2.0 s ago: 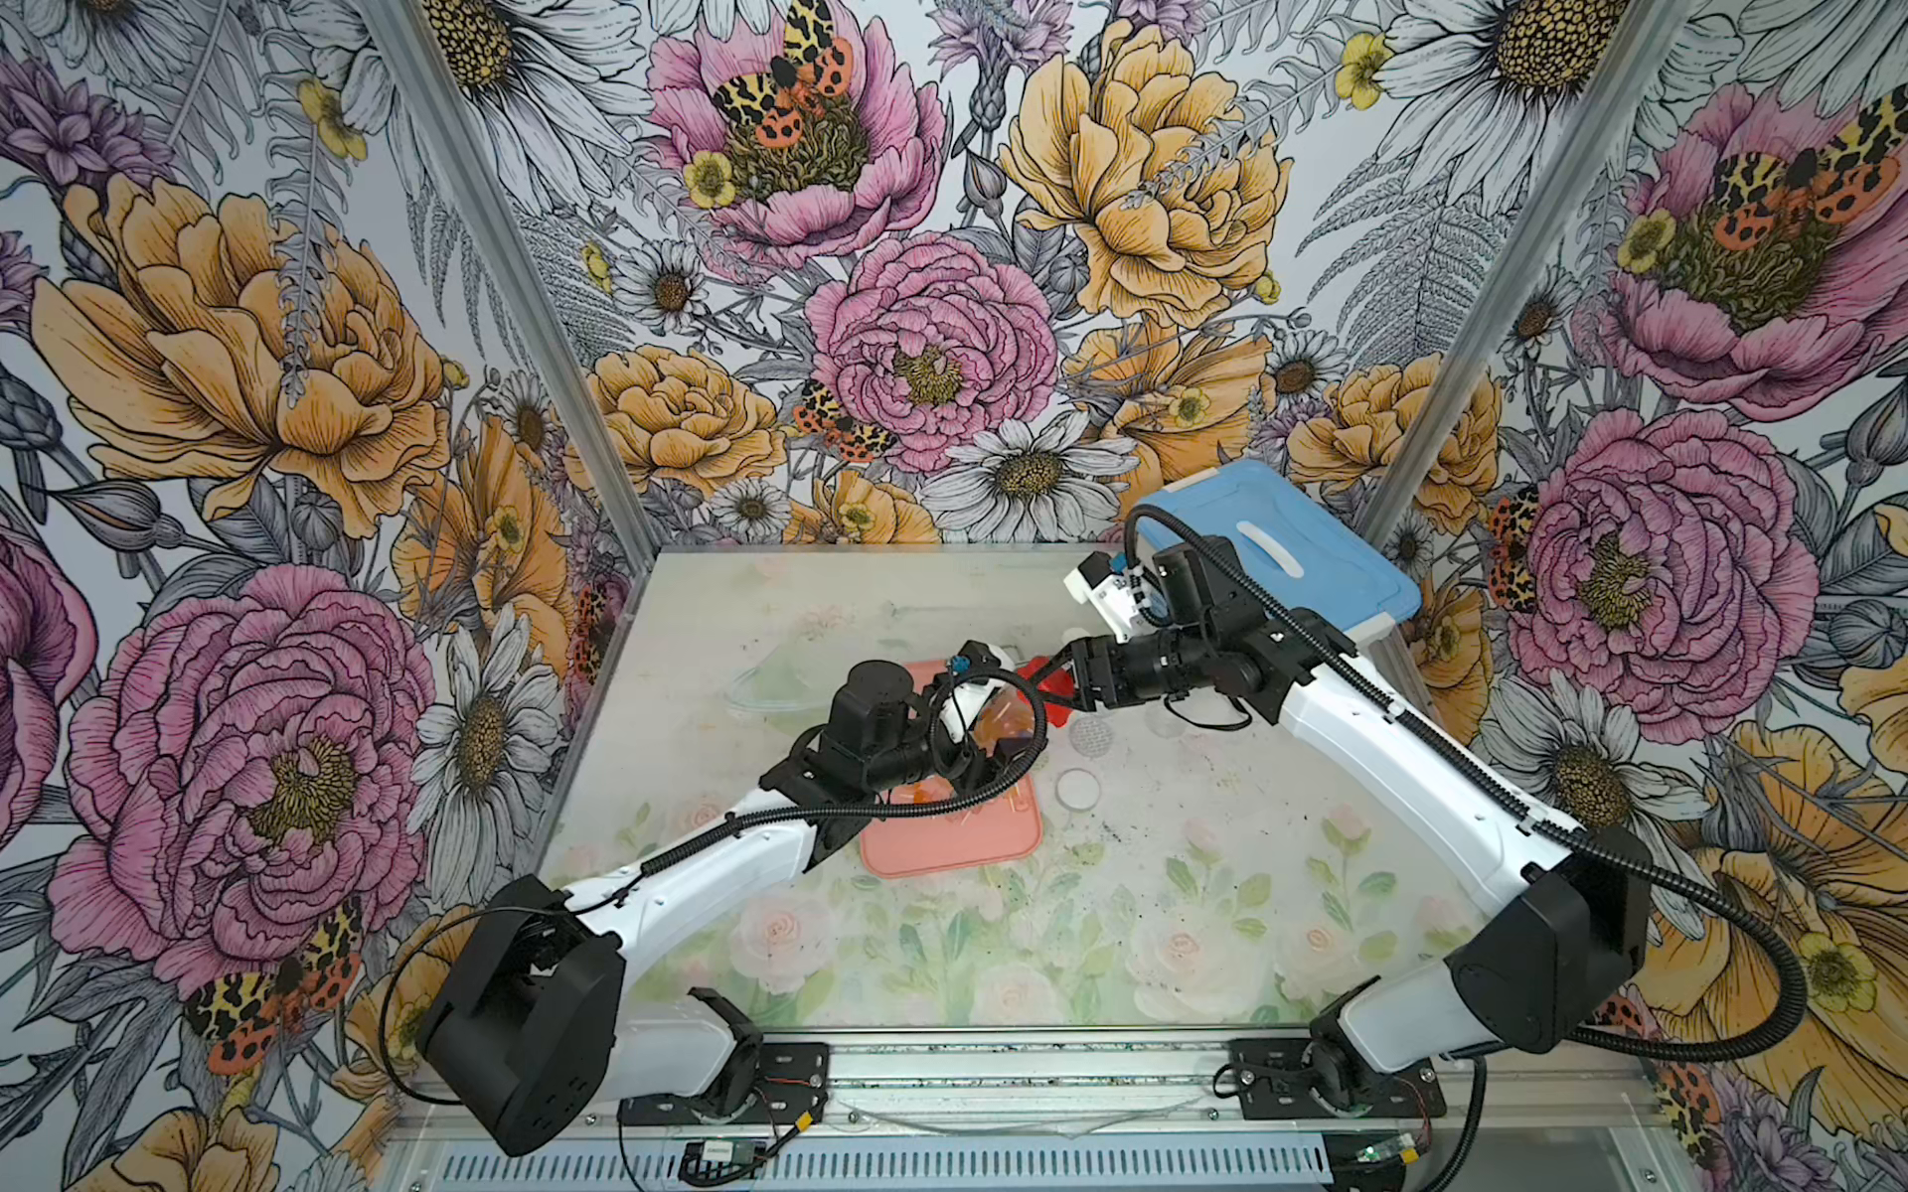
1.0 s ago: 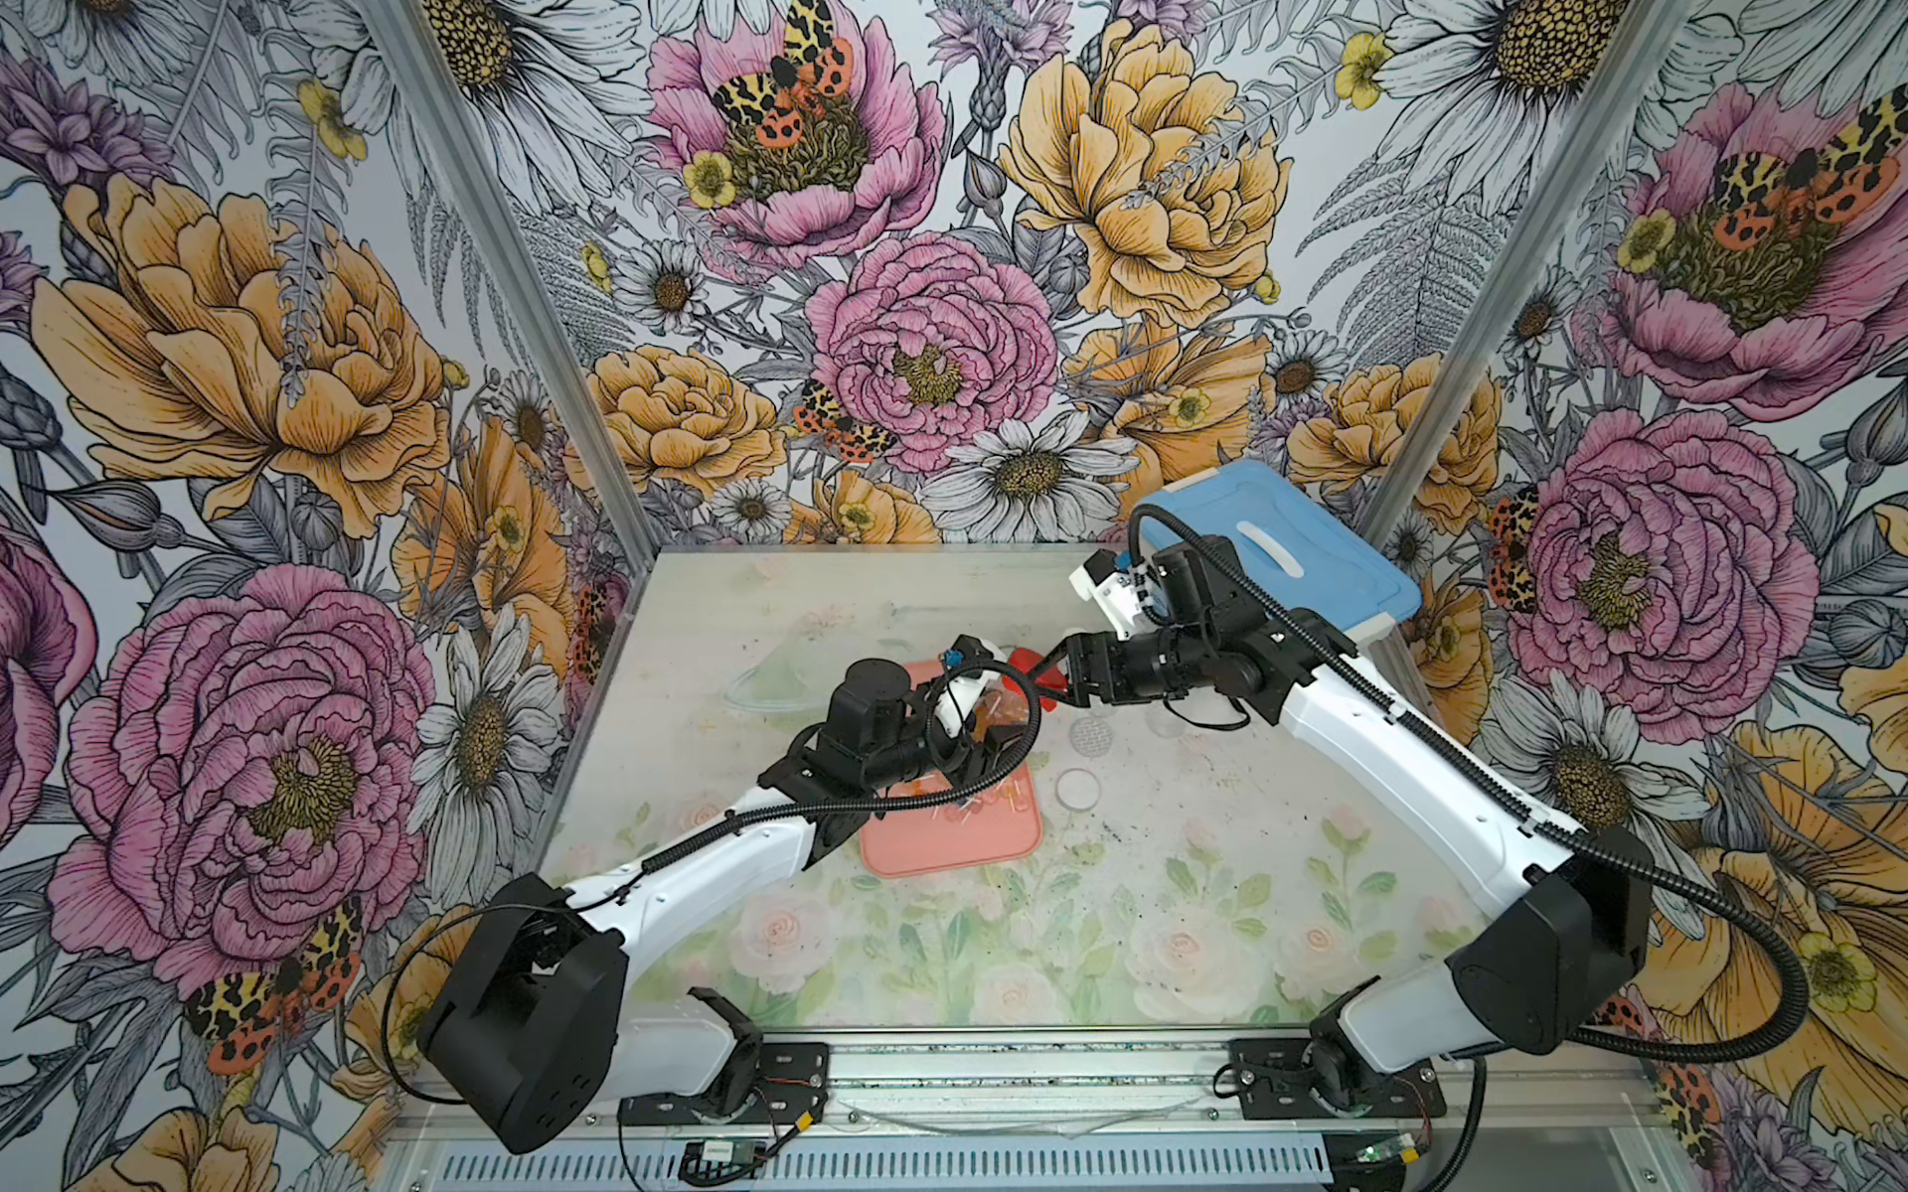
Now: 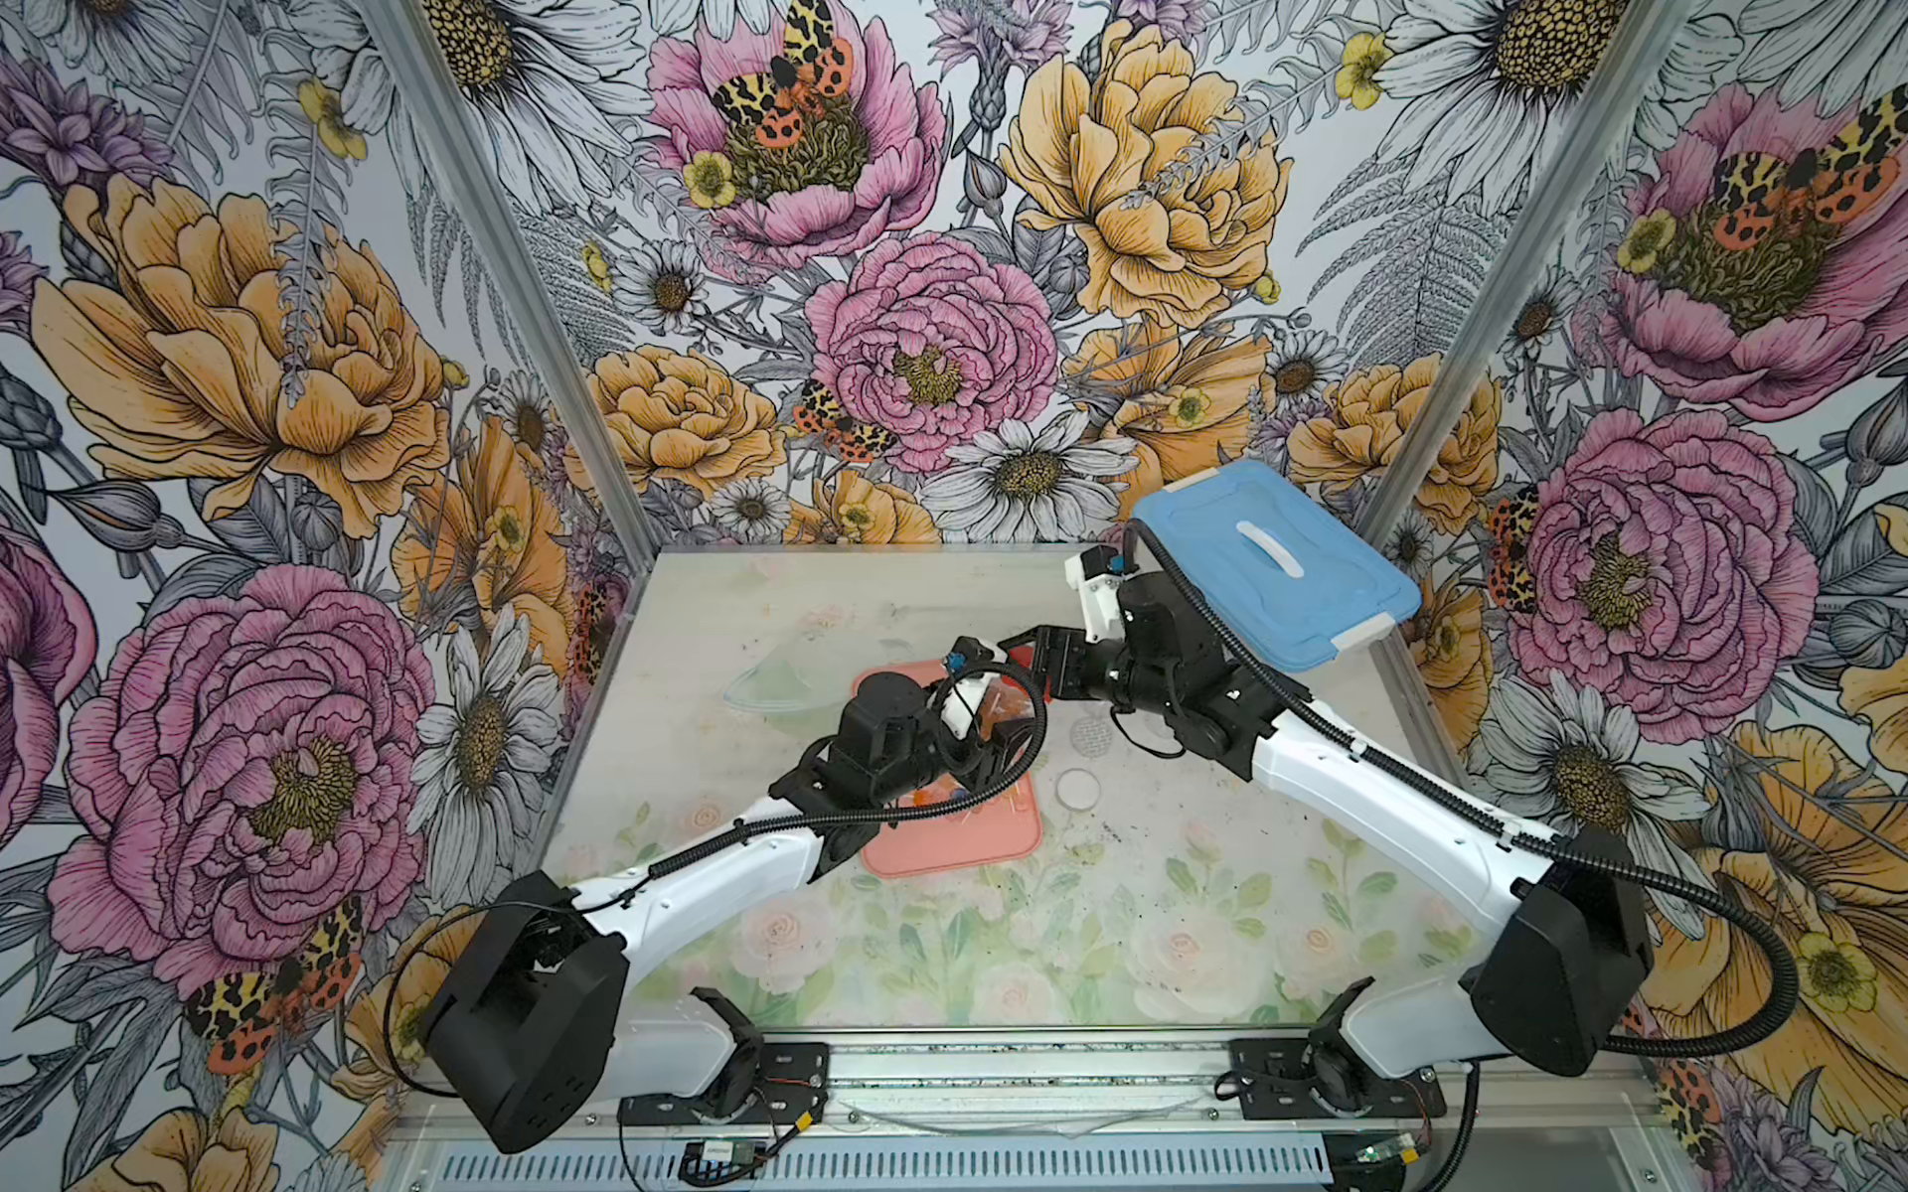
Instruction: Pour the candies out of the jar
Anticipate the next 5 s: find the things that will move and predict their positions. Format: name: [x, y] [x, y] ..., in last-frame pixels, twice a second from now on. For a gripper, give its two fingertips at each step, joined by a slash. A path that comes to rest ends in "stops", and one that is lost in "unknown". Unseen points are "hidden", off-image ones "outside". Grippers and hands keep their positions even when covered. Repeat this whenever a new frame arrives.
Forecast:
robot's right gripper: [1000, 648]/[1043, 651] [989, 647]/[1021, 641] [1001, 650]/[1018, 634] [1031, 612]/[1064, 610] [1005, 638]/[1045, 639] [996, 650]/[1032, 652] [998, 645]/[1018, 629] [1016, 640]/[1036, 621] [1043, 605]/[1083, 603] [1008, 640]/[1047, 641] [1006, 639]/[1038, 636]

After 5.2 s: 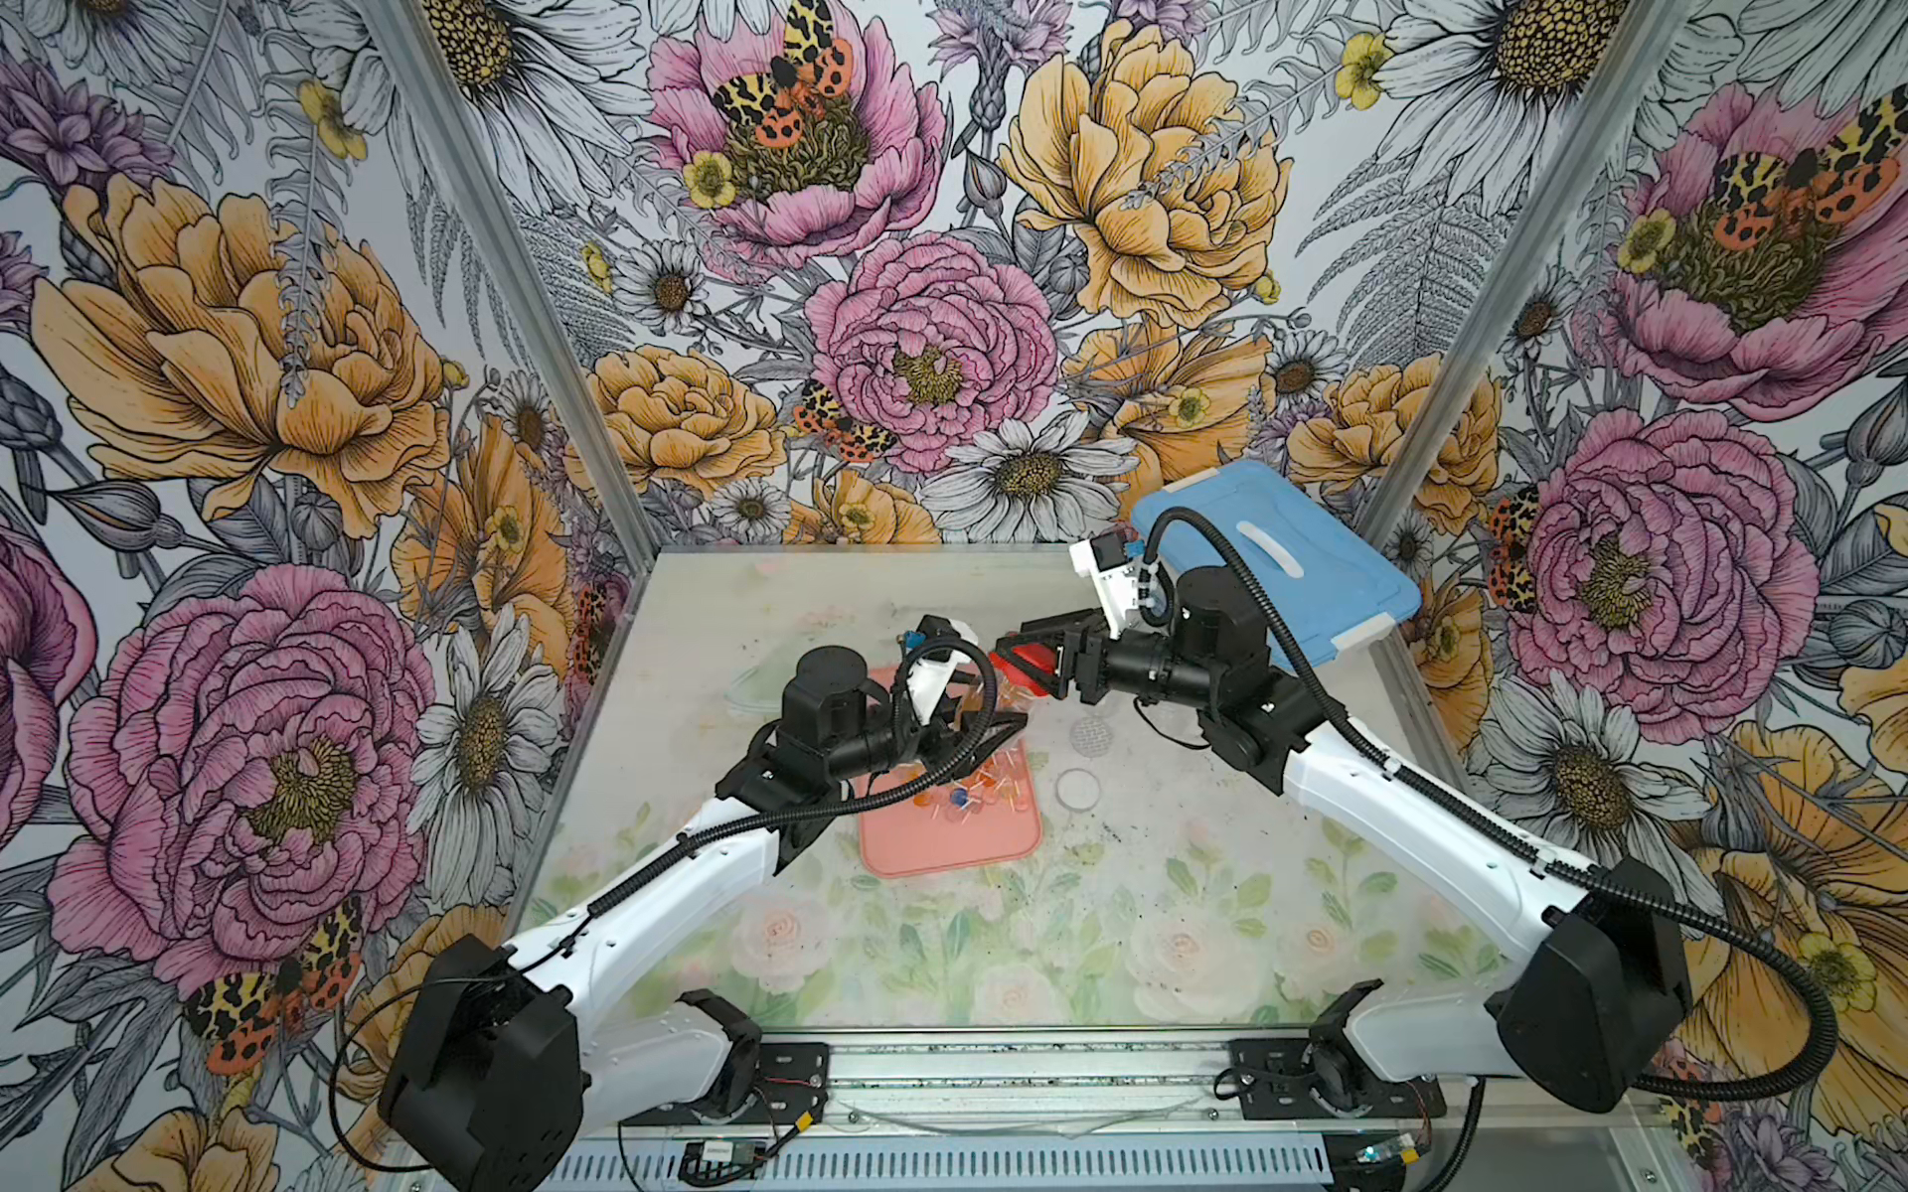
red jar lid: [1029, 662] [1048, 665] [1045, 645] [1039, 641] [1033, 639] [1031, 638] [1032, 639] [1035, 642] [1038, 641] [1050, 630] [1070, 628]
robot's right gripper: [999, 647]/[1022, 633] [1020, 651]/[1033, 628] [1043, 603]/[1073, 600] [1014, 623]/[1053, 626] [1012, 629]/[1043, 632] [1027, 639]/[1037, 619] [1061, 600]/[1083, 590] [1031, 612]/[1070, 614] [1012, 632]/[1042, 635] [1020, 634]/[1032, 622] [1056, 607]/[1062, 597]

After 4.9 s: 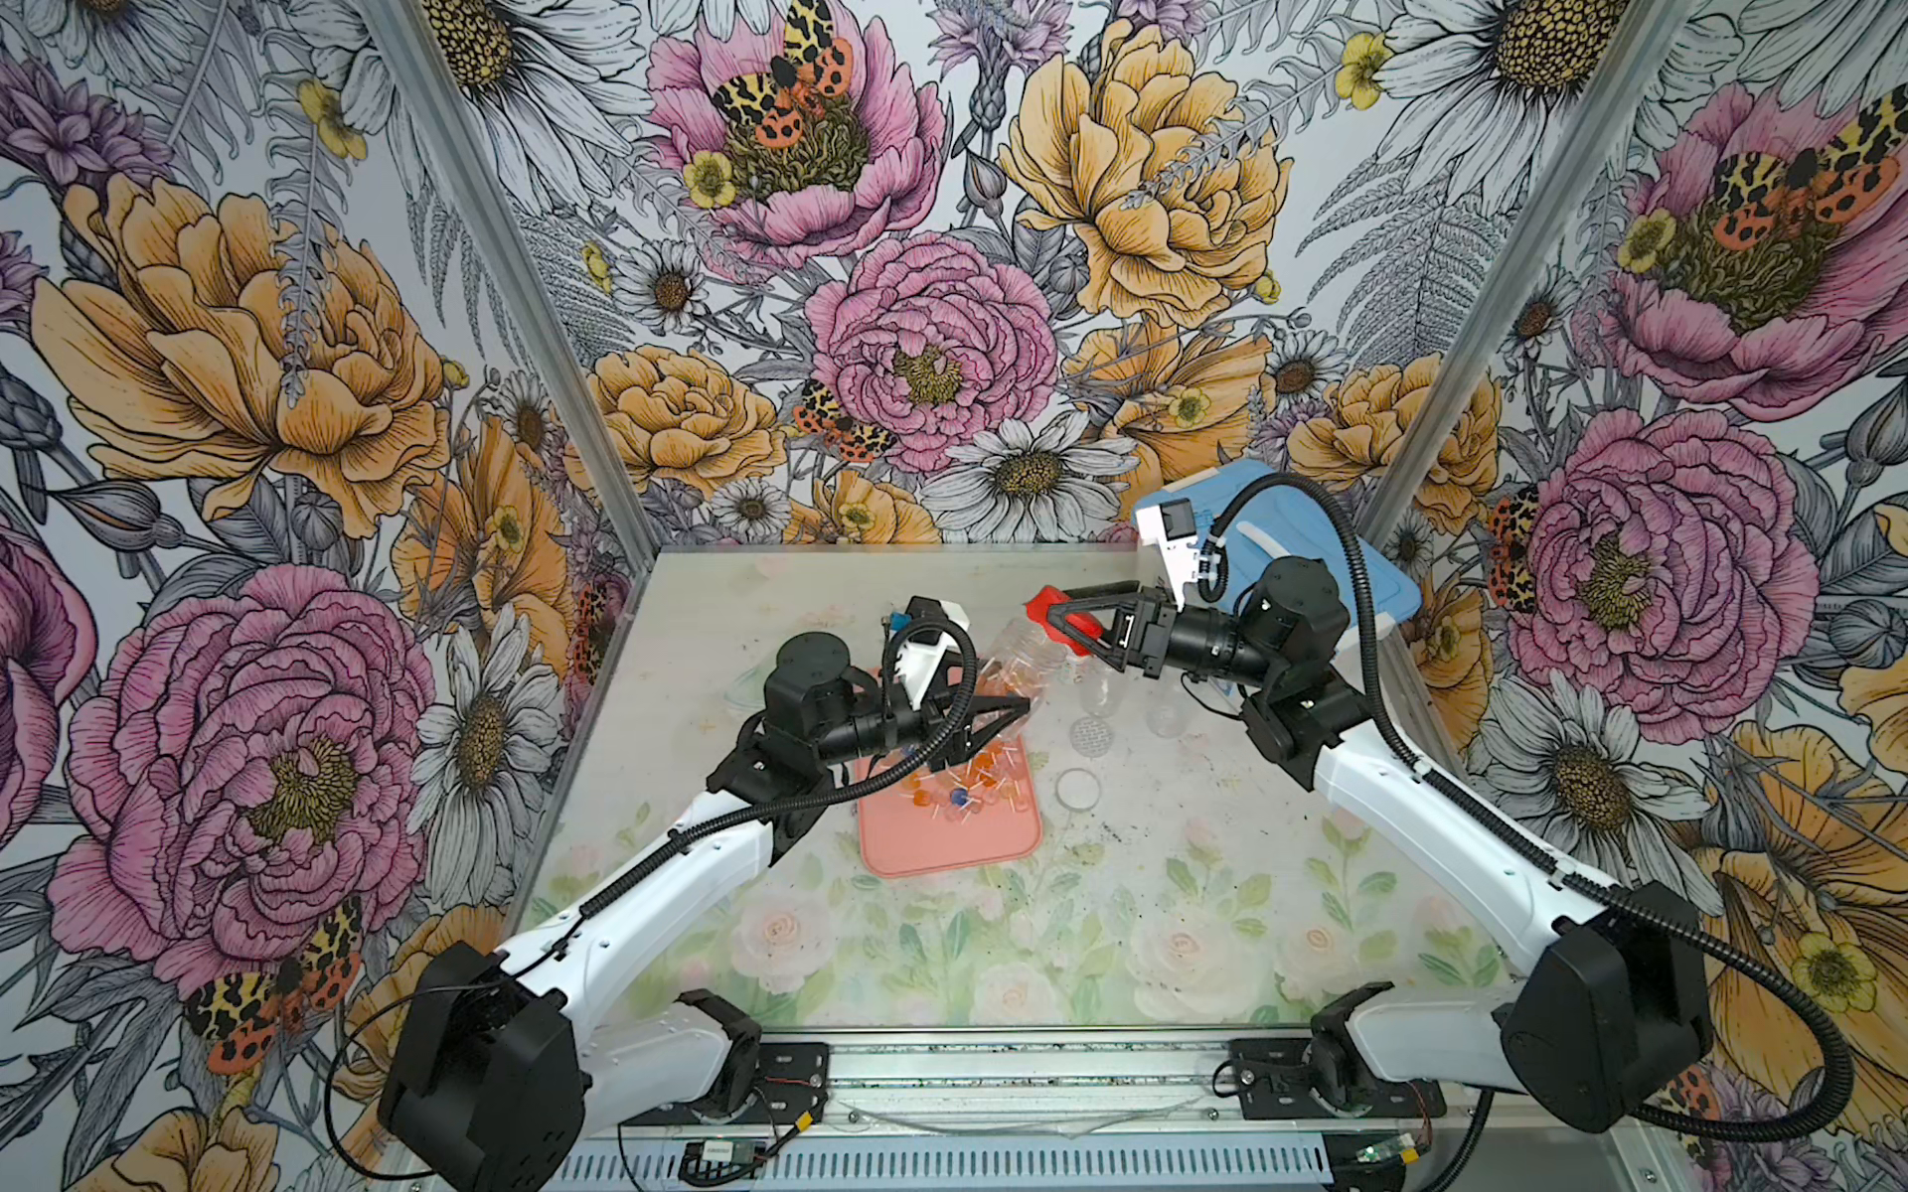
clear plastic jar: [1002, 676] [954, 682] [939, 679] [933, 703] [927, 727] [924, 781] [918, 812] [912, 813] [914, 810] [928, 803] [934, 786]
red jar lid: [1061, 620] [1127, 682] [1142, 787] stops
colourful wrapped candies: [987, 694] [939, 700] [927, 697] [925, 715] [922, 732] hidden hidden [912, 817] [914, 821] [926, 814] [935, 793]
robot's left gripper: [1006, 670]/[1026, 703] [948, 678]/[980, 700] [931, 679]/[967, 698] [928, 685]/[965, 703] [923, 721]/[959, 738] [912, 814]/[949, 821] [918, 826]/[957, 832] [899, 806]/[940, 815] [898, 822]/[937, 835] [898, 813]/[935, 831] [902, 804]/[940, 824]
robot's right gripper: [1051, 609]/[1057, 599] [1109, 671]/[1142, 673] [1125, 772]/[1169, 773] [1132, 787]/[1178, 790] [1129, 693]/[1198, 706] [1130, 669]/[1195, 686] [1145, 674]/[1209, 693] stops

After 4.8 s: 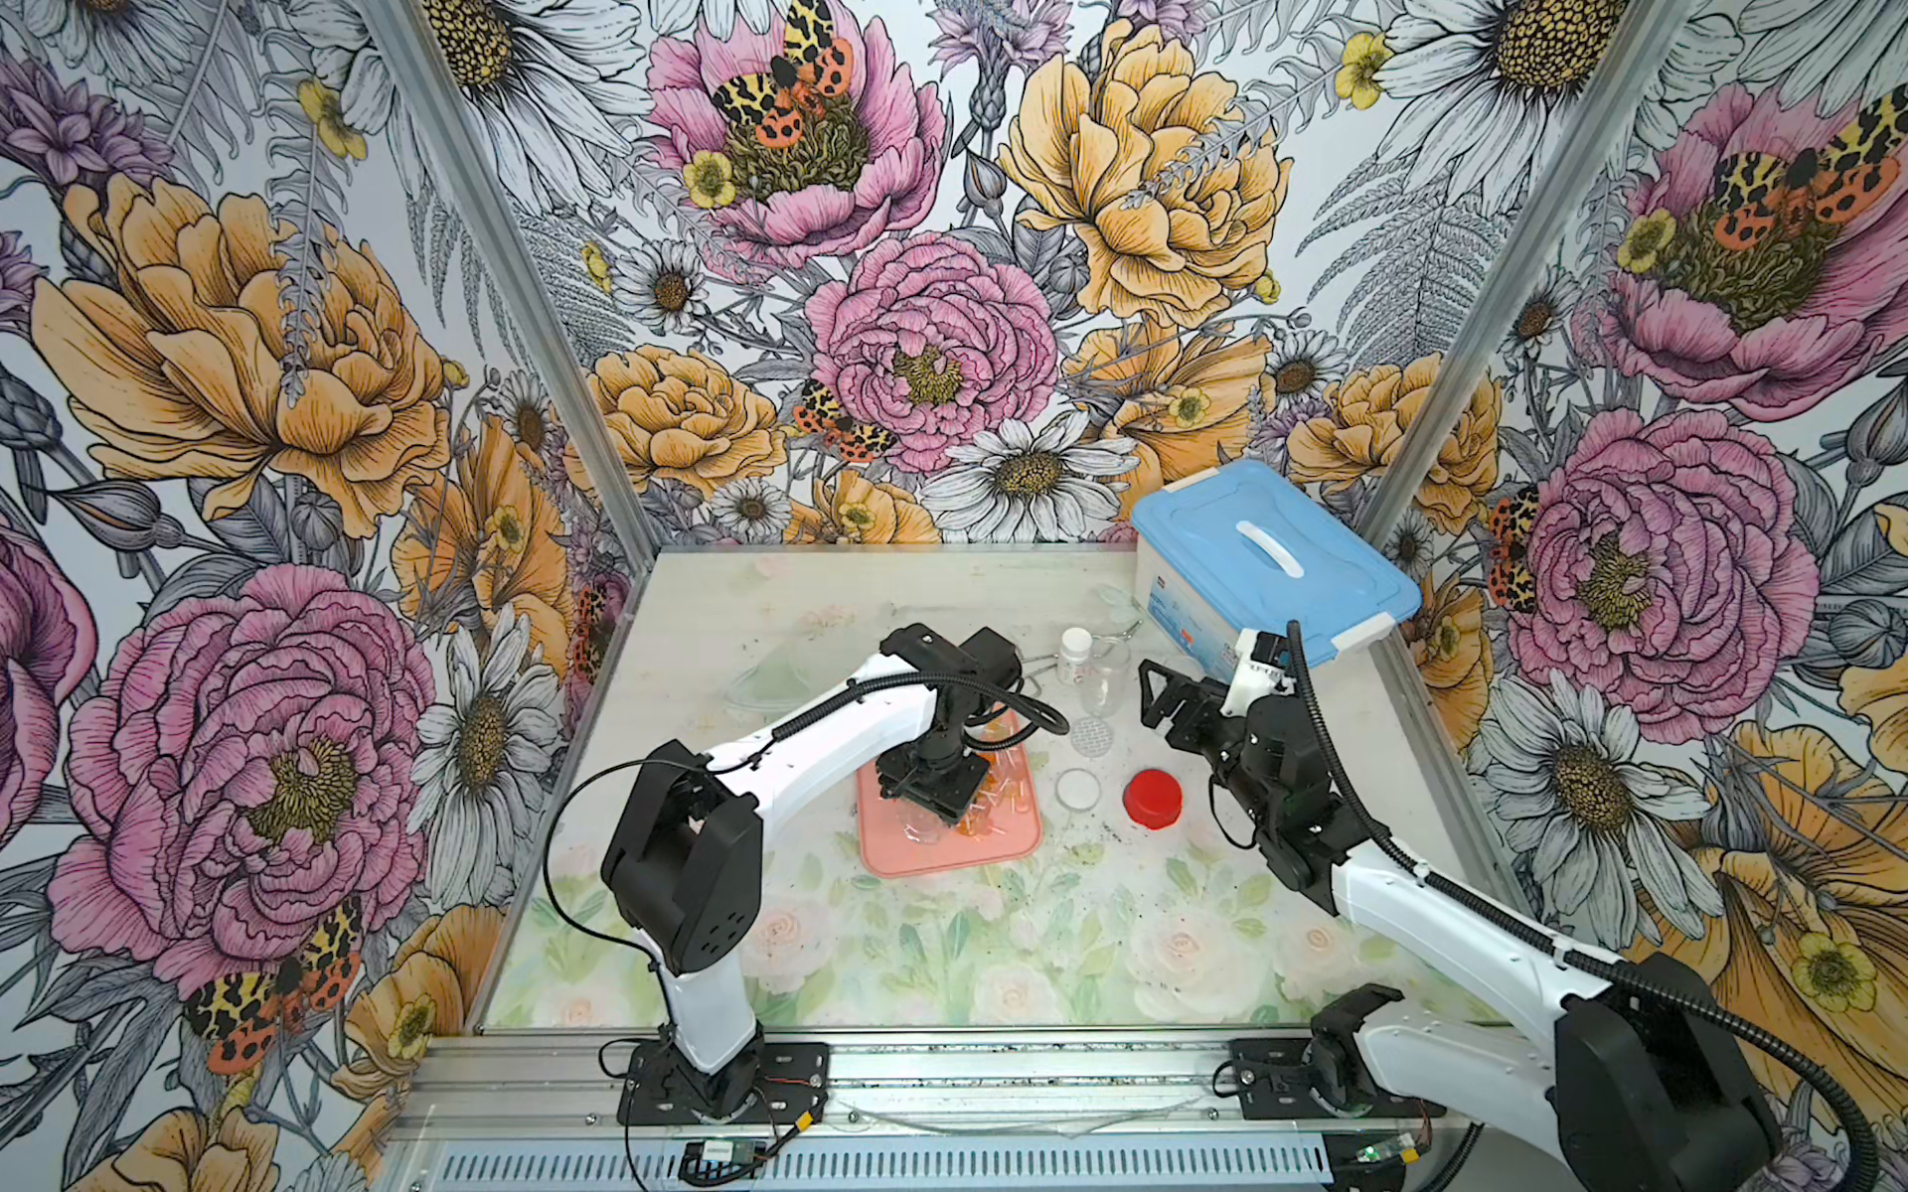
clear plastic jar: [933, 796] [935, 771] [954, 738] [999, 692] [1034, 690] [1040, 691] [1069, 741] [1098, 790] [1114, 819] [1121, 831] [1124, 831]
robot's left gripper: [911, 800]/[949, 821] [906, 789]/[944, 809] [943, 704]/[981, 716] [1003, 687]/[1036, 711] [1027, 694]/[1057, 725] [1027, 696]/[1057, 727] [983, 690]/[1043, 742] [851, 694]/[922, 700] [845, 688]/[916, 688] [840, 686]/[911, 686] [817, 689]/[890, 684]
robot's right gripper: [1145, 664]/[1203, 684] [1145, 665]/[1204, 684] [1132, 643]/[1176, 660] [1078, 632]/[1106, 643] [1033, 672]/[1059, 680] [1034, 672]/[1050, 677] [1046, 677]/[1070, 680] [1083, 797]/[1123, 787] [1086, 839]/[1129, 815] [1083, 838]/[1127, 816] [1080, 826]/[1137, 802]

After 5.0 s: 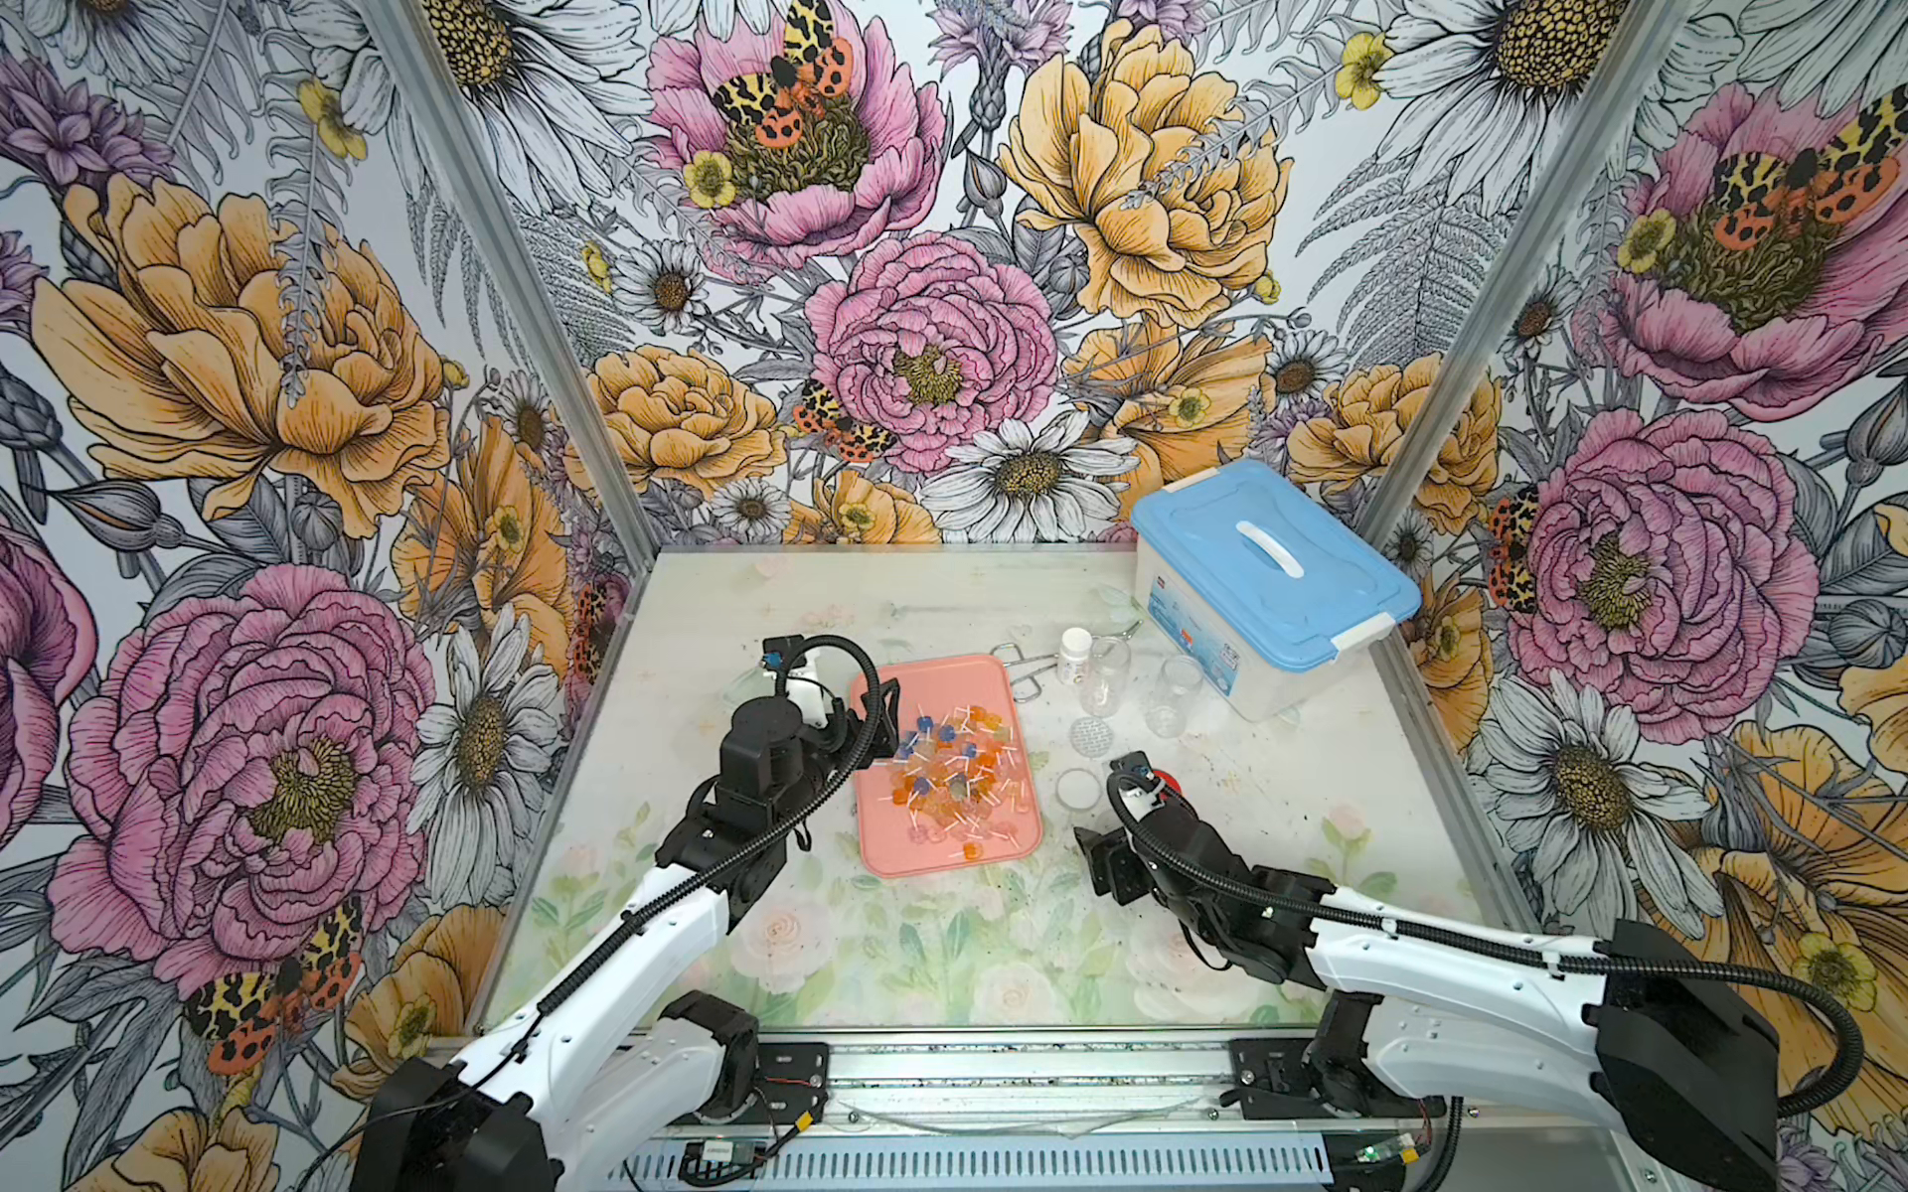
clear plastic jar: [1121, 831] [1169, 831] [1185, 820] [1183, 814] [1177, 809] [1168, 805] [1160, 801] [1128, 792] [1116, 807] [1111, 821] [1114, 832]
red jar lid: [1151, 796] [1157, 775] [1157, 775] [1157, 773] [1155, 770] stops
robot's left gripper: [821, 690]/[894, 685] [703, 742]/[777, 710] [691, 743]/[764, 708] [720, 728]/[794, 701] [719, 724]/[793, 697] [716, 723]/[791, 696] [719, 726]/[794, 700] stops
robot's right gripper: [1078, 831]/[1135, 806] [1221, 695]/[1292, 707] [1221, 711]/[1280, 729] [1202, 782]/[1255, 834] [1185, 770]/[1222, 835] [1171, 766]/[1202, 824] [1163, 767]/[1196, 800] [1090, 793]/[1135, 785] [1069, 821]/[1115, 800] [1073, 821]/[1132, 798] [1073, 814]/[1144, 789]

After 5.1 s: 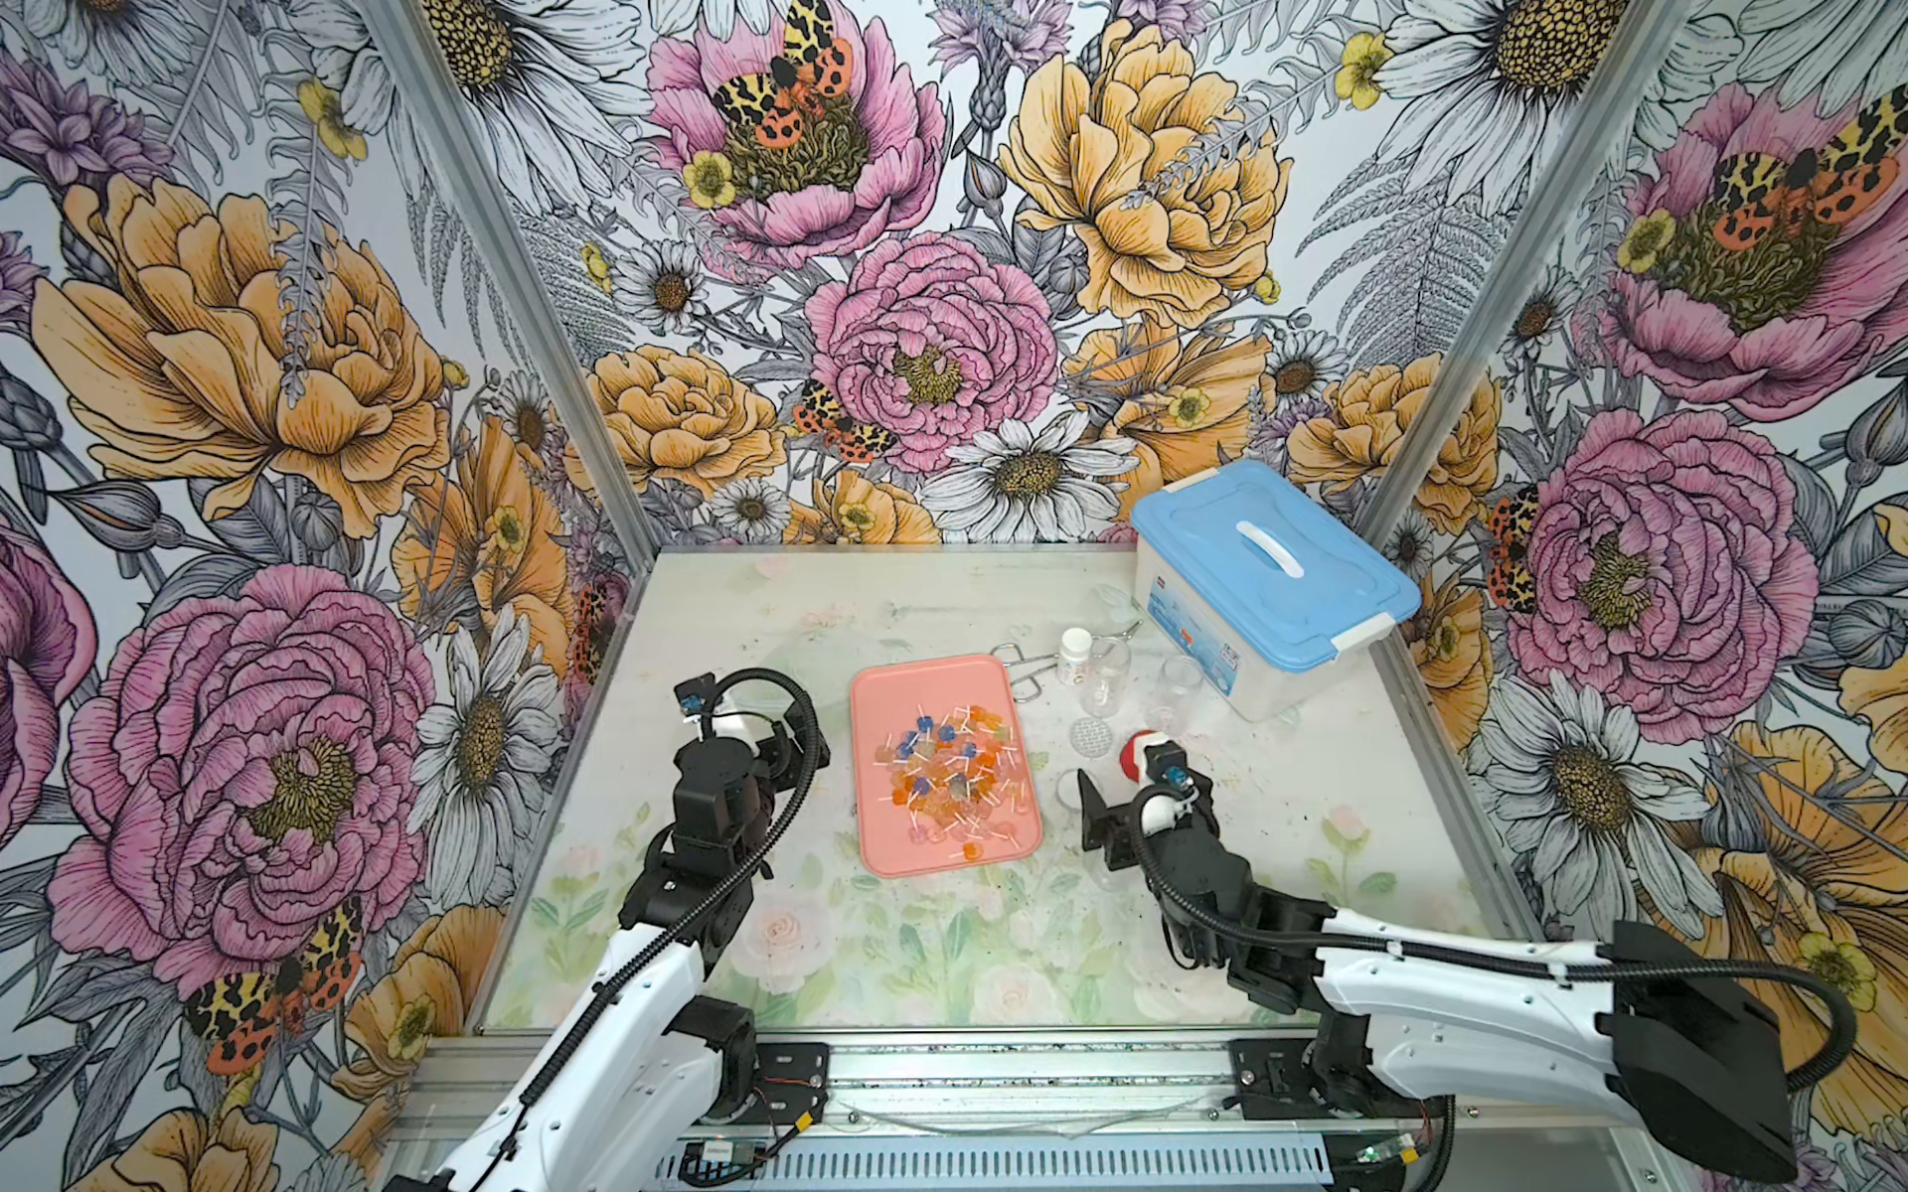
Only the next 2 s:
robot's left gripper: [730, 723]/[806, 699] [705, 728]/[784, 701] [681, 739]/[760, 715] [724, 707]/[798, 701] [718, 691]/[791, 685]
robot's right gripper: [1084, 771]/[1158, 755] [1249, 676]/[1329, 701] [1277, 720]/[1356, 743] [1255, 696]/[1331, 709] [1259, 690]/[1337, 705]

